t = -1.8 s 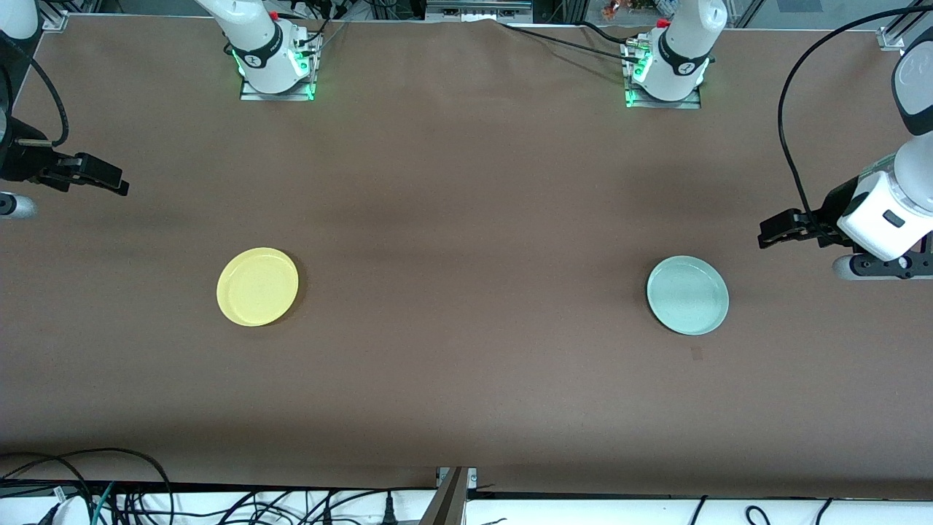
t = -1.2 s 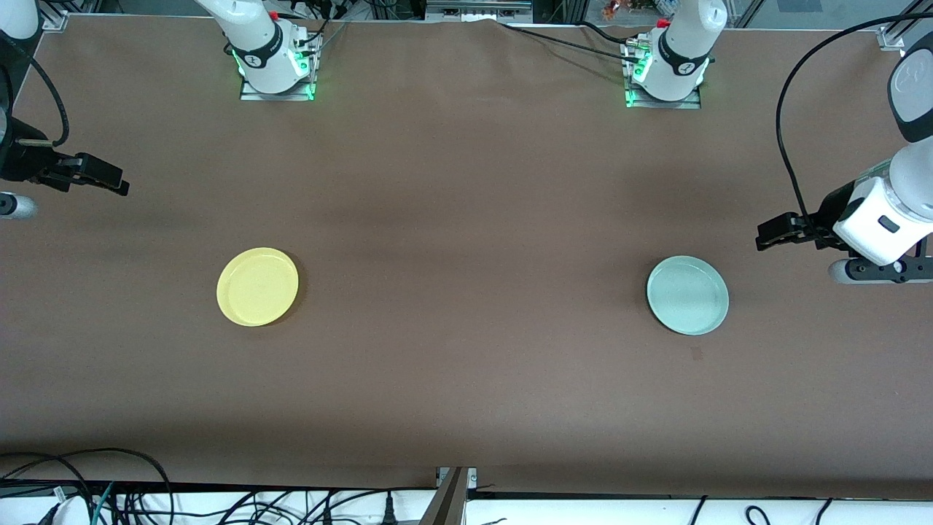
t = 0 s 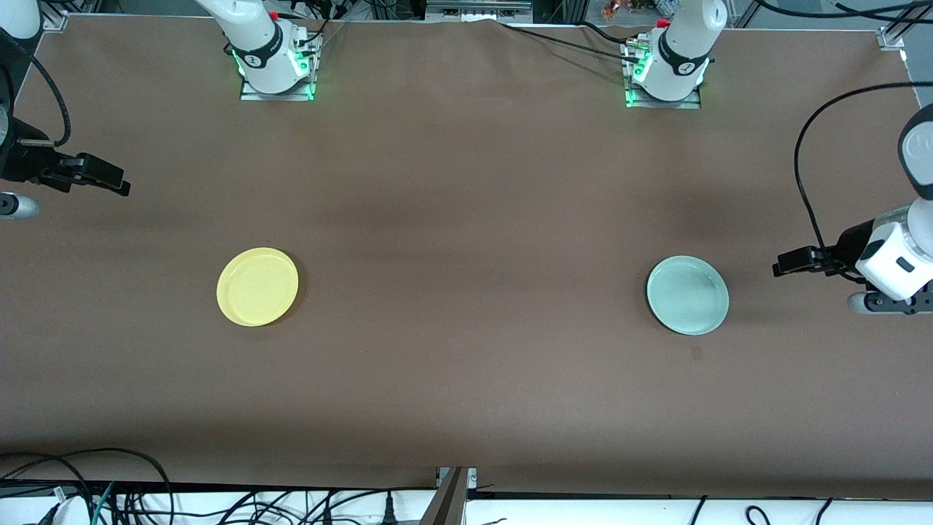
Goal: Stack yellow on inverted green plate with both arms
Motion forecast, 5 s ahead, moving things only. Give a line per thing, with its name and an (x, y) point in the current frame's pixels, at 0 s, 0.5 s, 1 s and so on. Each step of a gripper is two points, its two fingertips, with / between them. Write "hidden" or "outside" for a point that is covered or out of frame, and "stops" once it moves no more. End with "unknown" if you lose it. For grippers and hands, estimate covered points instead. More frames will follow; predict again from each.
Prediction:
pale green plate: (688, 295) (688, 295) (688, 295) (688, 295) (686, 295) (683, 295) (651, 312) (606, 332) (564, 347) (538, 341) (531, 333)
robot's left gripper: (776, 270)/(823, 270) (748, 299)/(786, 302) (715, 301)/(747, 306) (709, 292)/(740, 298) (712, 293)/(727, 296) (719, 297)/(719, 298) (697, 325)/(698, 325) (659, 343)/(660, 343) (592, 347)/(592, 347) (562, 343)/(563, 343) (545, 329)/(545, 329)

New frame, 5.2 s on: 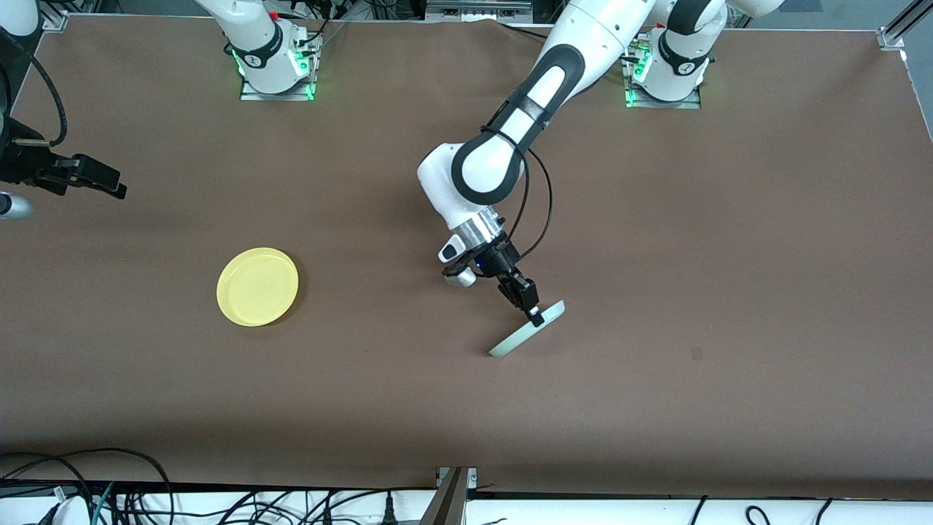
pale green plate: (528, 330) (511, 311) (501, 302) stops
yellow plate: (258, 286) (258, 286) (258, 286) (258, 286) (258, 286) (258, 286) (258, 286) (258, 286) (275, 290) (326, 302) (405, 303)
robot's left gripper: (540, 324)/(541, 324) (511, 293)/(512, 293) (470, 253)/(478, 255) (451, 247)/(485, 250) (527, 288)/(576, 292) (662, 298)/(716, 298) (765, 244)/(819, 242) (791, 235)/(847, 238) (785, 237)/(840, 237) (789, 237)/(846, 237) (783, 230)/(838, 229)
robot's right gripper: (67, 190)/(121, 194) (67, 190)/(122, 194) (67, 190)/(122, 194) (67, 190)/(122, 194) (67, 190)/(122, 194) (105, 218)/(155, 221) (160, 285)/(202, 289) (202, 292)/(231, 294) (219, 291)/(221, 291) (260, 296)/(261, 296) (392, 295)/(393, 295)

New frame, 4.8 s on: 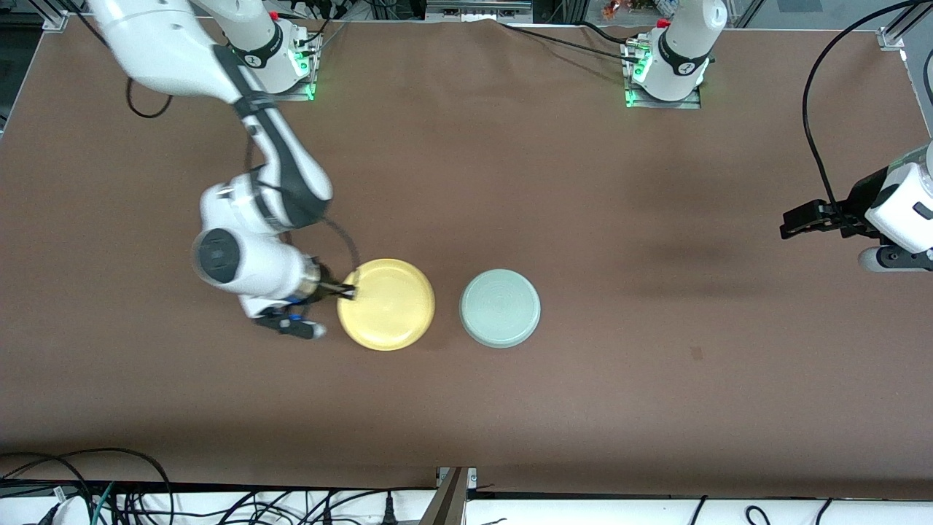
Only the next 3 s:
yellow plate: (385, 303) (450, 303) (500, 302) stops
robot's right gripper: (346, 292)/(347, 292) (446, 297)/(447, 297) (462, 286)/(466, 287) (427, 290)/(456, 300) (296, 280)/(342, 286) (142, 239)/(191, 241) (104, 182)/(158, 187)

